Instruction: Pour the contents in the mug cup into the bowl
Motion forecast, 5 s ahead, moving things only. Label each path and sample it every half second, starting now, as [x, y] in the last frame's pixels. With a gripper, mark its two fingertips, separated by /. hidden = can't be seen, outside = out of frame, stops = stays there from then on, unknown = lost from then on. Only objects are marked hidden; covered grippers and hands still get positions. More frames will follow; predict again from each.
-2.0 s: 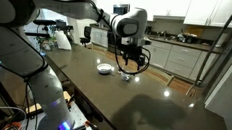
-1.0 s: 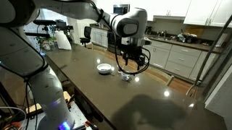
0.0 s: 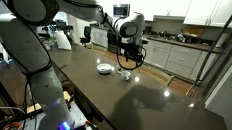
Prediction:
gripper: [136, 66]/[128, 62] [138, 69]/[132, 64] [137, 71]/[132, 64] [134, 74]/[133, 68] [133, 79]/[134, 73] [133, 79]/[136, 73] [128, 78]/[133, 73] [128, 80]/[134, 77] [128, 81]/[135, 80] [126, 81]/[133, 80] [126, 78]/[134, 78]

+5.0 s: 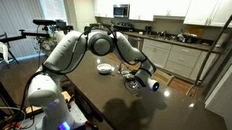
gripper: [126, 78]/[134, 78] [127, 79]/[131, 79] [126, 79]/[132, 79] [126, 79]/[132, 79] [126, 79]/[130, 79] [126, 79]/[130, 79] [127, 79]/[128, 79] [127, 79]/[128, 79] [126, 77]/[127, 77] stops

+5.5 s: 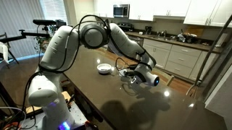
white mug: [124, 73] [121, 68] [117, 64] [114, 62] [110, 62] [107, 62] [105, 62] [104, 63] [104, 63] [105, 64] [106, 63]
gripper: [124, 73]/[125, 73] [121, 68]/[122, 68] [118, 64]/[119, 64] [116, 62]/[117, 61] [112, 62]/[112, 61] [109, 62]/[109, 61] [106, 63]/[107, 62] [106, 64]/[106, 63] [106, 64]/[107, 63] [107, 65]/[107, 64] [109, 64]/[109, 63]

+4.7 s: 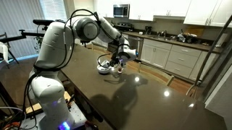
gripper: [108, 65]/[108, 64] [109, 64]/[109, 63] [110, 63]/[110, 62] [111, 61]/[111, 60] [110, 61]/[110, 60] [109, 61]/[109, 60] [108, 61]/[108, 59] [109, 60]/[108, 59] [109, 61]/[108, 60] [110, 61]/[110, 60] [111, 61]/[110, 60]

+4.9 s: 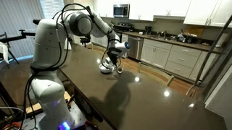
gripper: [111, 61]/[110, 60] [110, 60]/[110, 59] [110, 61]/[109, 60] [110, 61]/[110, 60] [110, 61]/[109, 60] [110, 59]/[109, 58] [111, 57]/[110, 56] [110, 56]/[109, 55] [110, 59]/[109, 58] [110, 60]/[109, 59] [112, 60]/[112, 58]

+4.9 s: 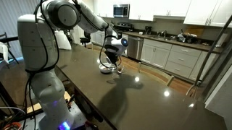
white mug: [110, 59] [113, 59] [116, 60] [119, 61] [119, 61] [121, 63] [122, 65] [123, 67] [124, 68] [126, 70] [127, 71]
gripper: [112, 60]/[111, 58] [115, 60]/[115, 59] [119, 62]/[119, 60] [123, 64]/[123, 62] [123, 64]/[122, 62] [124, 65]/[124, 64] [125, 65]/[125, 64] [125, 68]/[126, 67] [126, 68]/[126, 67] [126, 70]/[127, 69] [129, 72]/[130, 70]

